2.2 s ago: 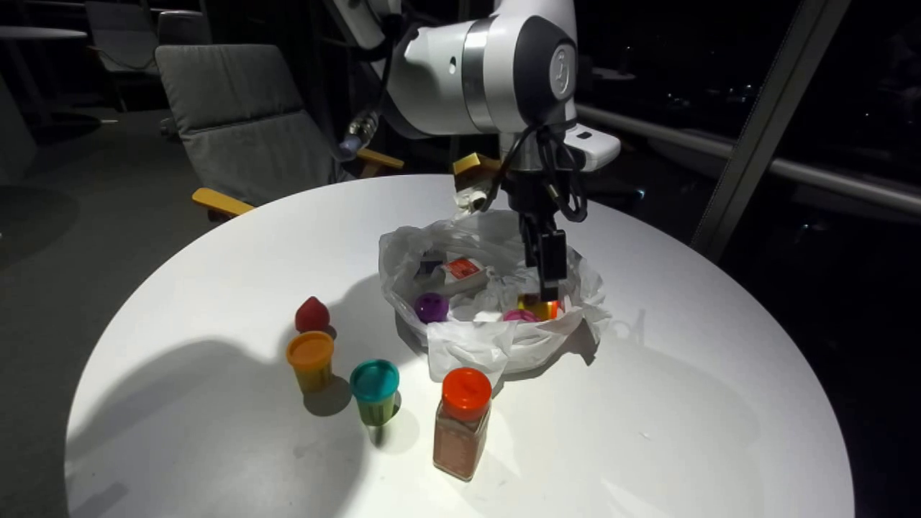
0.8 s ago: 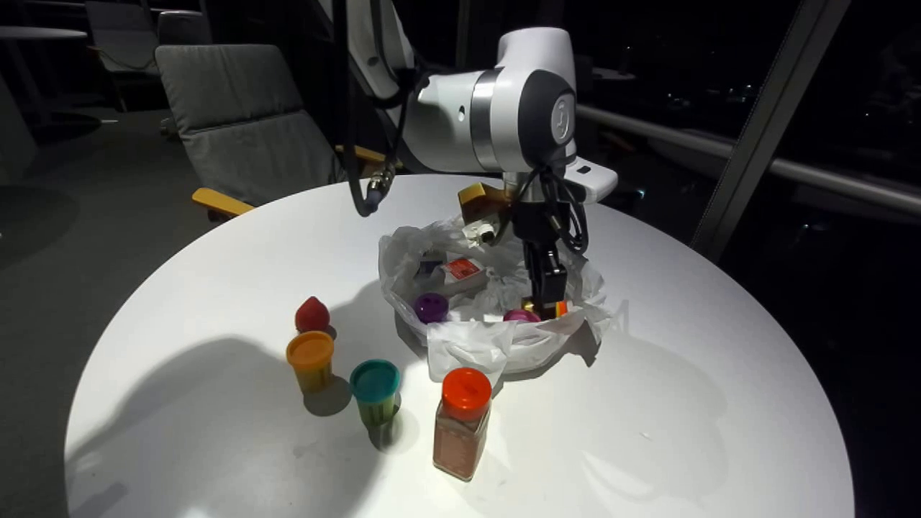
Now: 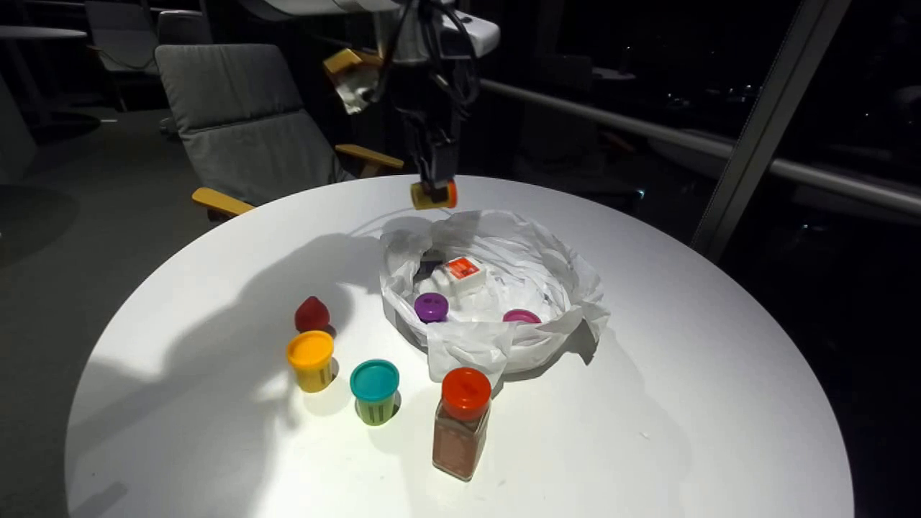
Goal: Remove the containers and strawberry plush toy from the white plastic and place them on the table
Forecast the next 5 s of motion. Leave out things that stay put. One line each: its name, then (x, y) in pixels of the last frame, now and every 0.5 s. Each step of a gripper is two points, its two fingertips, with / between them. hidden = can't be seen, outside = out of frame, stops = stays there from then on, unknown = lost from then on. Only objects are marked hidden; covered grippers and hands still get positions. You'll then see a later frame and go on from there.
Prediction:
yellow tub with red-orange lid: (433, 194) (308, 208) (267, 256) (277, 269) (272, 281) (229, 286) (222, 286) (263, 288) (256, 286) (239, 285) (260, 286)
gripper: (441, 201)/(431, 189) (301, 202)/(287, 192) (273, 279)/(252, 273) (285, 285)/(263, 281) (306, 271)/(275, 266) (332, 232)/(292, 217) (345, 220)/(313, 199) (415, 232)/(389, 207) (575, 258)/(533, 215) (578, 250)/(535, 203) (508, 218)/(469, 179)

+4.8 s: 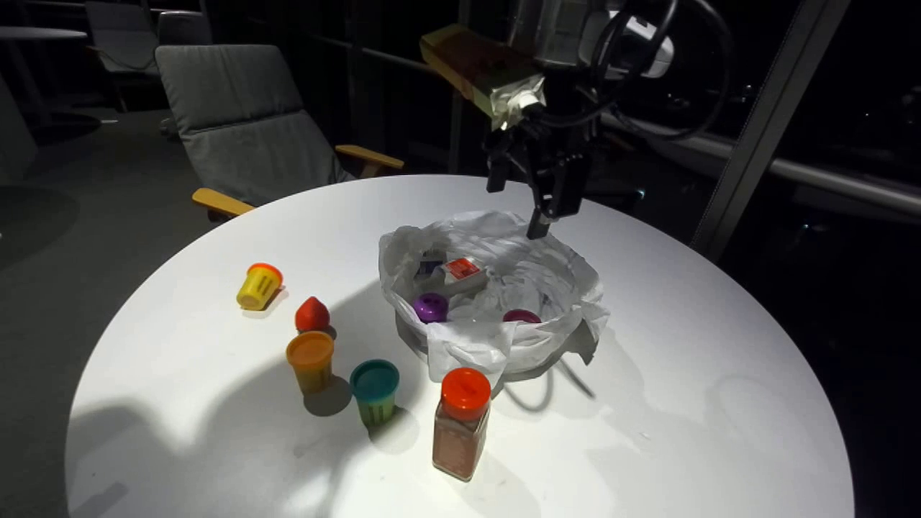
yellow tub with pink lid: (520, 329) (520, 329) (520, 329) (520, 329) (520, 331) (520, 332) (519, 329) (520, 293) (472, 243) (361, 249) (289, 294)
gripper: (538, 237)/(498, 195) (507, 213)/(468, 175) (527, 234)/(497, 194) (529, 325)/(507, 283) (525, 336)/(507, 298) (523, 345)/(508, 304) (534, 349)/(523, 314) (538, 321)/(530, 297) (505, 237)/(495, 217) (366, 254)/(357, 233) (306, 295)/(290, 277)

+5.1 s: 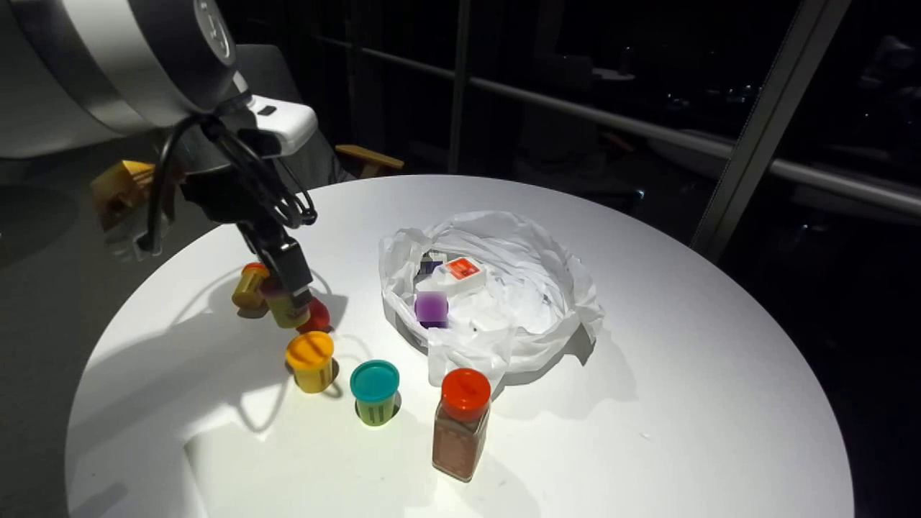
yellow tub with pink lid: (285, 301) (297, 328) stops
purple shaker container: (432, 315) (432, 315) (432, 315) (432, 315) (432, 315) (432, 315) (434, 314) (435, 303) (408, 285) (364, 329) (319, 373)
gripper: (304, 301)/(286, 284) (311, 330)/(291, 312) (342, 316)/(308, 284) (425, 292)/(396, 259) (448, 290)/(427, 256) (440, 317)/(428, 281) (431, 328)/(427, 296) (444, 306)/(442, 285) (402, 281)/(402, 259) (299, 320)/(306, 292) (250, 389)/(258, 352)

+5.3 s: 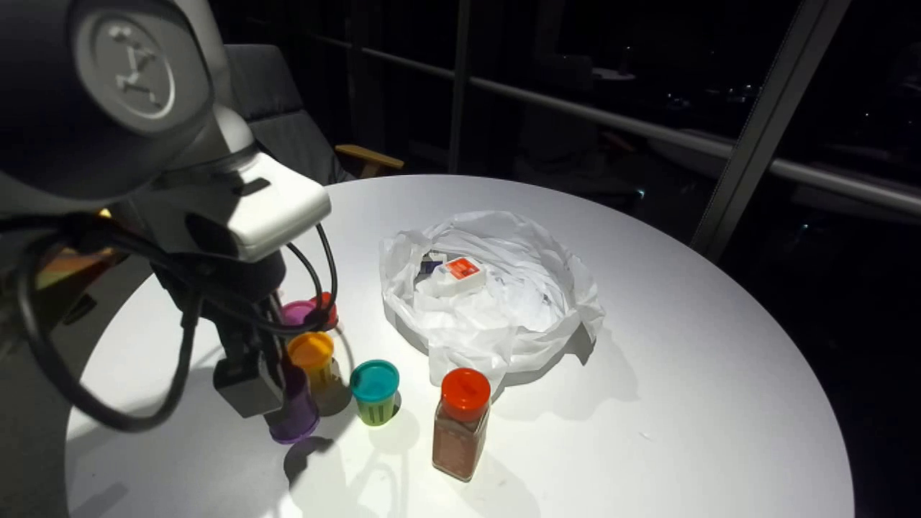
purple shaker container: (289, 403) (296, 411) (303, 419) stops
white square power adapter: (488, 315) (488, 315) (488, 315) (488, 315) (488, 315) (488, 315) (490, 318) (499, 317) (497, 288) (450, 278) (375, 344)
gripper: (282, 413)/(282, 375) (304, 428)/(299, 380) (358, 322)/(341, 265) (448, 265)/(409, 233) (500, 295)/(453, 273) (527, 330)/(481, 301) (520, 341)/(476, 309) (512, 340)/(487, 321) (532, 290)/(510, 273) (473, 271)/(456, 253) (385, 354)/(377, 321)

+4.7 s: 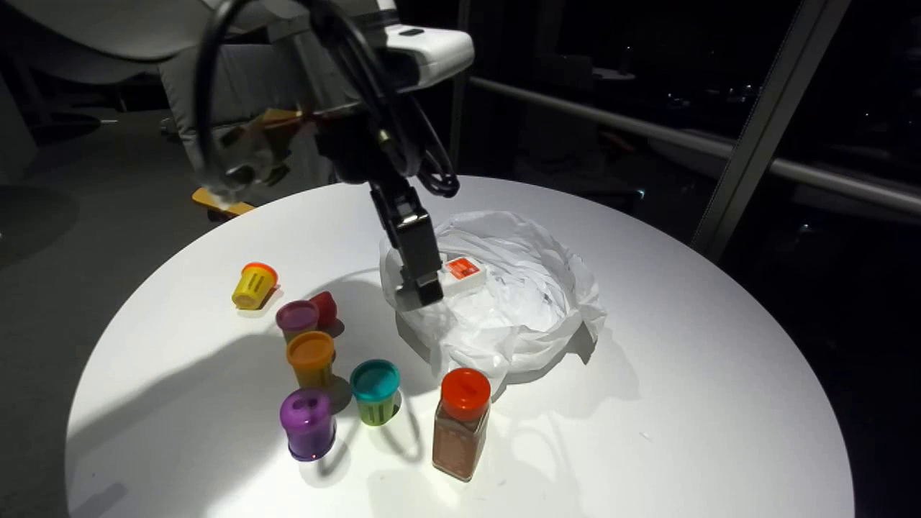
white square power adapter: (413, 296) (342, 385) (364, 461) (388, 470) stops
white bottle with red label: (453, 278) (453, 278) (453, 278) hidden (453, 278) (453, 278) (452, 278) (448, 277) (454, 276) (473, 266) (486, 256)
white plastic bag: (491, 296) (491, 296) (491, 296) (491, 296) (491, 296) (491, 296) (491, 296) (491, 295) (494, 295) (509, 303) (512, 312)
gripper: (432, 298)/(418, 275) (367, 407)/(364, 365) (380, 476)/(380, 426) (413, 494)/(409, 433) (451, 388)/(431, 323) (472, 235)/(441, 201) (466, 277)/(432, 252) (465, 288)/(431, 266) (468, 292)/(444, 277) (491, 279)/(469, 267) (500, 267)/(478, 257)

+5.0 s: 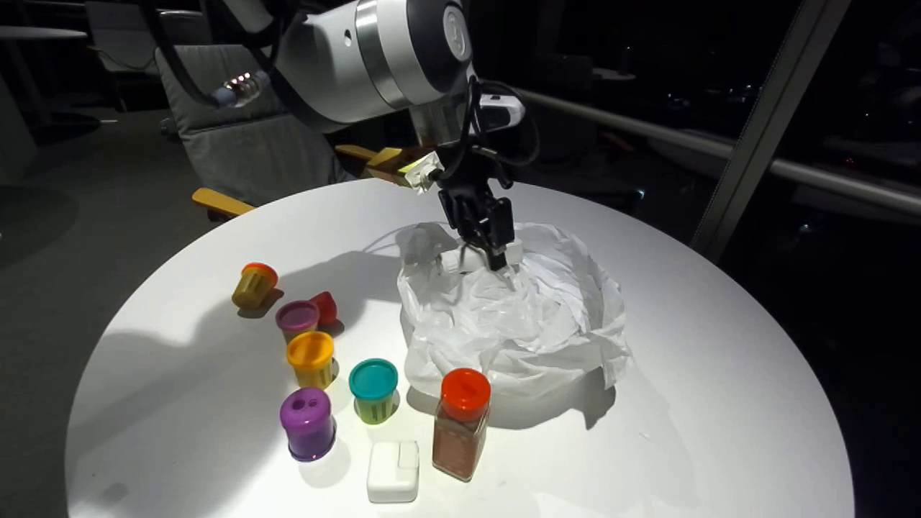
white bottle with red label: (486, 256) (516, 298) (544, 308) (548, 307) (549, 305) (553, 289) (495, 240) (421, 227) (374, 271) (366, 283) (366, 282)
white plastic bag: (512, 312) (551, 341) (584, 338) stops
gripper: (500, 267)/(478, 257) (537, 312)/(517, 295) (564, 321)/(541, 300) (565, 307)/(538, 286) (565, 310)/(546, 295) (580, 288)/(562, 274) (549, 229)/(533, 218) (428, 221)/(416, 211) (383, 276)/(373, 261) (381, 269)/(365, 246) (345, 220)/(322, 199)

